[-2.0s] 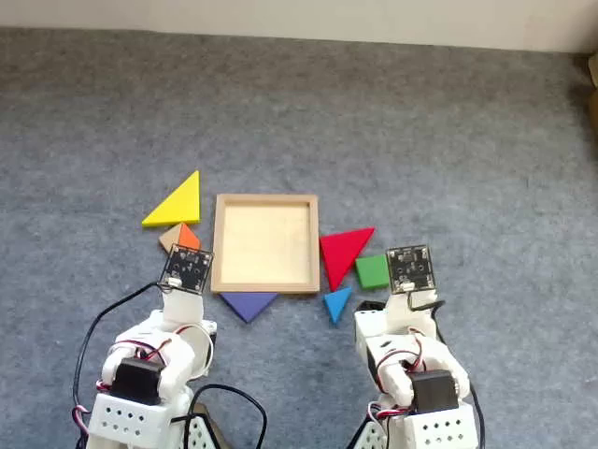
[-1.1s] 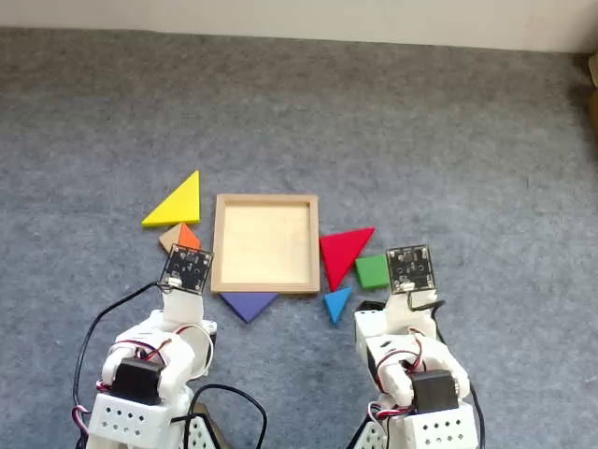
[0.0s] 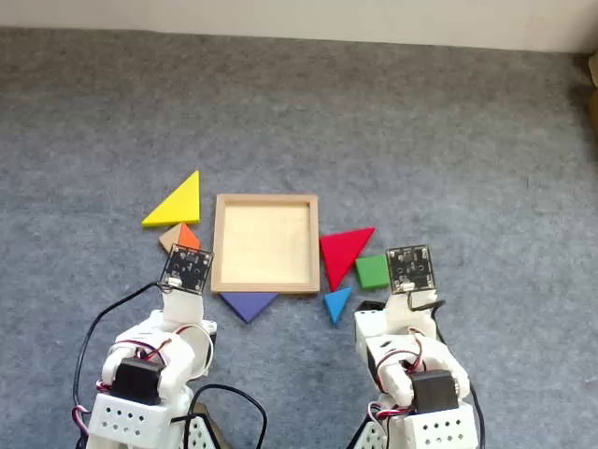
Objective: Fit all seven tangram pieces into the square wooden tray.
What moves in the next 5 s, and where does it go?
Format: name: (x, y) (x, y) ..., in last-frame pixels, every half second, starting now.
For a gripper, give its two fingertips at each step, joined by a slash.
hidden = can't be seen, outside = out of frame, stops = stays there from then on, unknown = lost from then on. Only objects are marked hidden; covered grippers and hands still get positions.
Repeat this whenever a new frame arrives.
large red triangle: (343, 253) (343, 253) (343, 253) (343, 253) (343, 253) (345, 253) (348, 254) (352, 254) (355, 253) (362, 253) (363, 253)
green square: (373, 271) (373, 271) (373, 271) (373, 271) hidden hidden hidden hidden (381, 276) (380, 282) (380, 283)
right gripper: (381, 307)/(391, 307) (376, 308)/(385, 307) (387, 290)/(397, 292) (365, 268)/(379, 272) (341, 255)/(373, 264) (331, 249)/(375, 262) (331, 246)/(377, 260) (332, 242)/(379, 258) (332, 237)/(379, 252) (337, 237)/(384, 250) (334, 231)/(384, 244)

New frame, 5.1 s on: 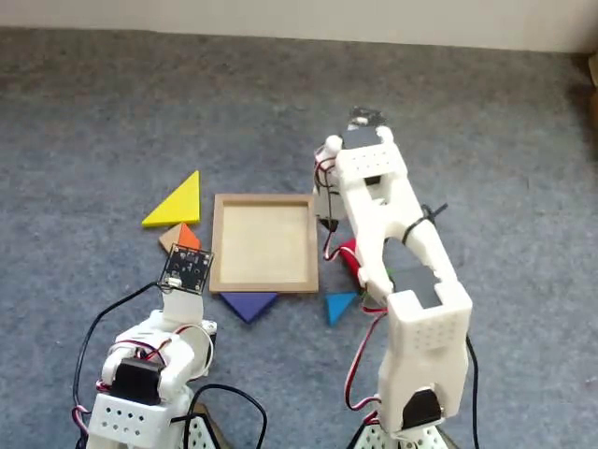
large red triangle: (363, 253) (359, 249) (350, 244) (319, 239) (293, 246) (295, 245) (293, 245) stops
right gripper: (334, 229)/(384, 242) (332, 233)/(378, 243) (324, 235)/(367, 241) (292, 234)/(335, 233) (265, 249)/(309, 240) (265, 243)/(310, 236) (264, 253)/(309, 242) (263, 240)/(310, 234) (266, 231)/(313, 225) (285, 246)/(330, 238) (320, 262)/(364, 255)

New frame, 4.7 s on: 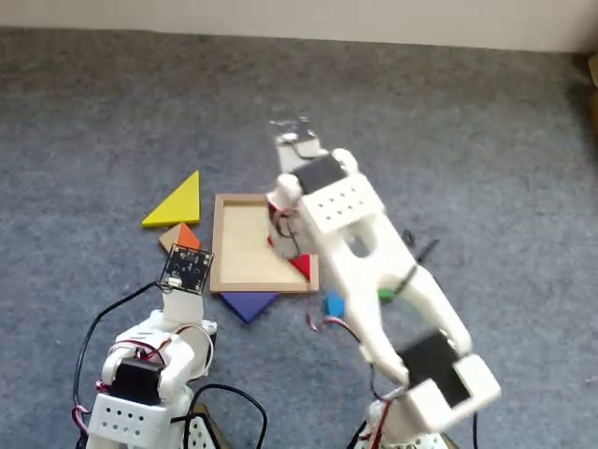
green square: (380, 283) (380, 283) (380, 283) (378, 285) (372, 277) (364, 267) (360, 261) hidden hidden (267, 263) (266, 262)
right gripper: (292, 253)/(336, 243) (339, 268)/(383, 263) (357, 274)/(402, 271) (360, 281)/(397, 283) (355, 274)/(389, 278) (349, 264)/(381, 268) (327, 261)/(359, 261) (286, 266)/(316, 257) (259, 270)/(287, 254) (257, 263)/(287, 245) (283, 274)/(315, 258)

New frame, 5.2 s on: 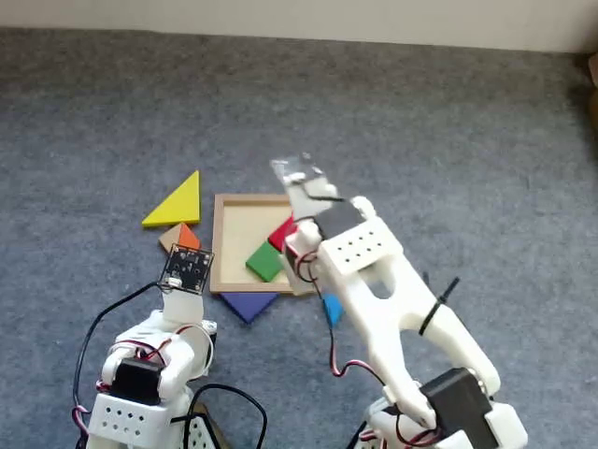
small light blue triangle: (335, 306) (335, 306) (336, 311) (356, 329) (359, 337) hidden hidden hidden hidden hidden hidden
right gripper: (299, 284)/(332, 271) (319, 297)/(354, 291) (324, 316)/(358, 306) (343, 331)/(377, 320) (354, 343)/(384, 325) (366, 369)/(385, 342) (353, 352)/(374, 325) (346, 346)/(367, 320) (343, 347)/(363, 320) stops

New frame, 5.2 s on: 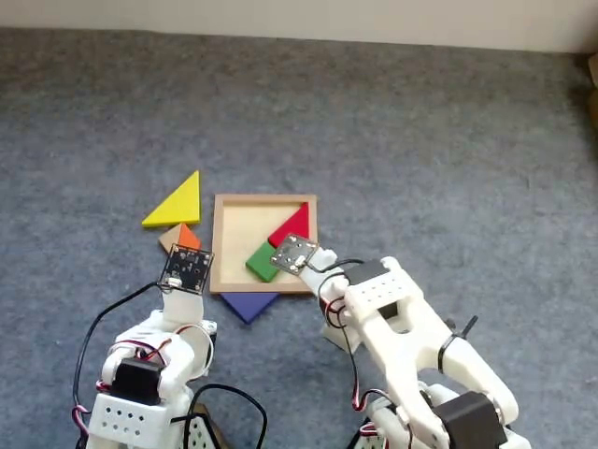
small light blue triangle: hidden hidden (359, 330) (358, 331) hidden (354, 333) hidden hidden hidden hidden (288, 273)
right gripper: (342, 343)/(362, 316) (340, 337)/(361, 310) (338, 328)/(360, 302) (339, 340)/(364, 313) (343, 341)/(364, 320) (344, 341)/(362, 323) (335, 319)/(351, 300) (308, 292)/(317, 270) (296, 285)/(302, 262) (291, 284)/(297, 261) (298, 283)/(305, 261)

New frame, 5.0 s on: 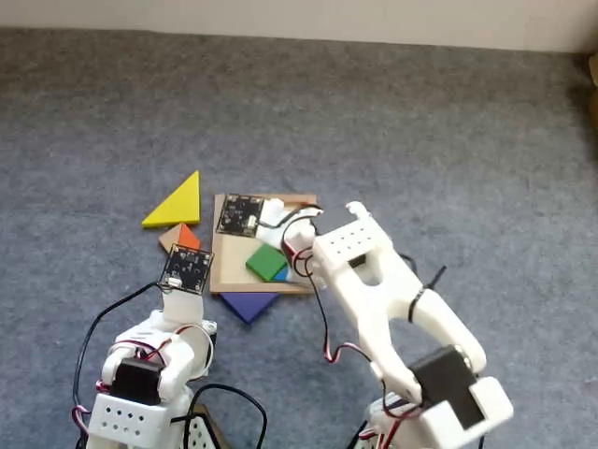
left gripper: (184, 318)/(193, 320) (184, 318)/(193, 320) (184, 318)/(193, 320) (184, 318)/(193, 320) (172, 308)/(182, 311) (141, 284)/(152, 287) (118, 255)/(136, 262) (129, 208)/(172, 232) (141, 197)/(187, 225) (153, 196)/(197, 224) (161, 195)/(203, 224)
right gripper: (298, 283)/(306, 261) (298, 287)/(307, 263) (316, 292)/(328, 268) (356, 309)/(371, 293) (376, 320)/(392, 313) (381, 312)/(393, 308) (384, 306)/(393, 304) stops

